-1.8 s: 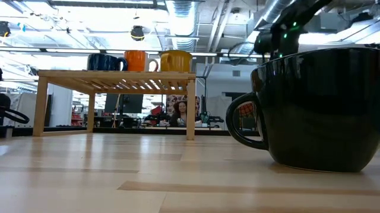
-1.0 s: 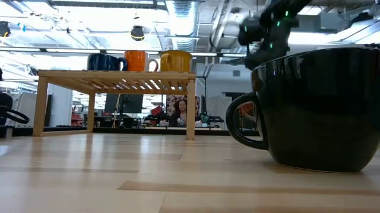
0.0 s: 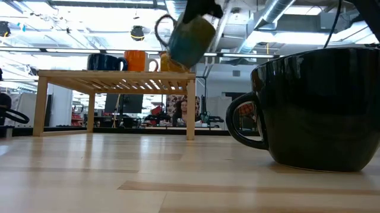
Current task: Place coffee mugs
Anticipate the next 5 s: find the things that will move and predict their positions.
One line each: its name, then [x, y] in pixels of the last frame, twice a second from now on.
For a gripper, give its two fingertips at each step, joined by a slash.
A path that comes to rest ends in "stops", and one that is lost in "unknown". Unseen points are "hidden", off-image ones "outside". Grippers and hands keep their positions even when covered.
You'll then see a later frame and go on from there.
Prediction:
olive and blue glazed mug: [189, 41] [184, 44] [178, 48] [176, 50] stops
large black mug: [315, 110] [315, 110] [315, 110] [315, 110] [315, 110] [315, 110] [315, 110] [230, 109] [132, 112] [132, 112] [127, 98]
robot's left gripper: outside outside outside outside outside outside outside [110, 27]/[102, 10] [121, 61]/[112, 51] [120, 77]/[117, 66] [117, 114]/[120, 108]
robot's right gripper: [187, 23]/[189, 25] [184, 32]/[186, 33] [177, 27]/[182, 32] [174, 23]/[178, 27] [219, 5]/[219, 12] [356, 34]/[352, 43] outside [301, 112]/[301, 113] [214, 99]/[214, 100] [283, 99]/[282, 100] [289, 93]/[289, 95]

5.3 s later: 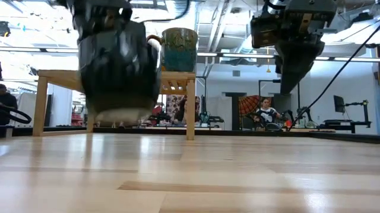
large black mug: [119, 78] [116, 33] [119, 42] [123, 50] [126, 54] stops
teal speckled mug: hidden hidden hidden hidden hidden hidden hidden hidden hidden [363, 113] [235, 115]
robot's left gripper: [119, 96]/[120, 95] [114, 39]/[114, 39] [113, 47]/[113, 47] [118, 50]/[119, 50] [122, 53]/[123, 52] [122, 49]/[124, 49] [121, 24]/[127, 19] outside outside outside outside
robot's right gripper: [285, 94]/[284, 96] [275, 93]/[274, 95] [270, 90]/[270, 92] [265, 89]/[265, 91] [258, 87]/[258, 89] [256, 88]/[256, 89] [271, 63]/[271, 66] outside outside [368, 105]/[368, 105] [208, 119]/[208, 119]

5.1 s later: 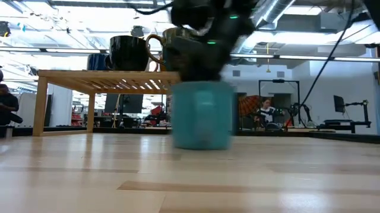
teal speckled mug: [202, 115] [186, 115] [170, 115] [161, 115] [161, 115] [148, 37] [135, 1] [106, 7] [77, 27] [79, 41] [82, 51]
robot's left gripper: outside outside [142, 3]/outside [144, 81]/[129, 80] [143, 101]/[140, 101] [131, 23]/[131, 23] outside outside [84, 7]/[84, 7] [81, 28]/[81, 28] [86, 39]/[86, 39]
robot's right gripper: [183, 119]/[183, 119] [192, 69]/[192, 69] [277, 75]/[277, 75] [276, 77]/[276, 77] [275, 76]/[275, 76] [271, 75]/[271, 75] [262, 75]/[262, 75] [260, 75]/[261, 75] [260, 75]/[260, 75] stops

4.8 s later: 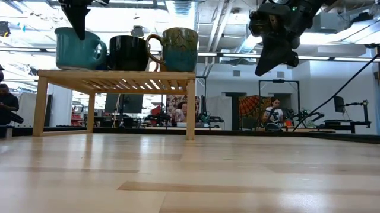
robot's left gripper: [83, 36]/[83, 36] [89, 39]/[89, 39] [90, 39]/[90, 39] [105, 11]/[106, 9] outside outside [108, 1]/[108, 1] [95, 18]/[95, 18] [97, 54]/[97, 54] stops
robot's right gripper: [258, 75]/[258, 75] [257, 74]/[257, 74] [255, 73]/[255, 73] [255, 73]/[255, 73] [259, 52]/[259, 52] [259, 48]/[259, 48] [263, 35]/[263, 35] [278, 11]/[278, 11] [294, 28]/[294, 28] [311, 41]/[311, 42] [313, 43]/[311, 46]

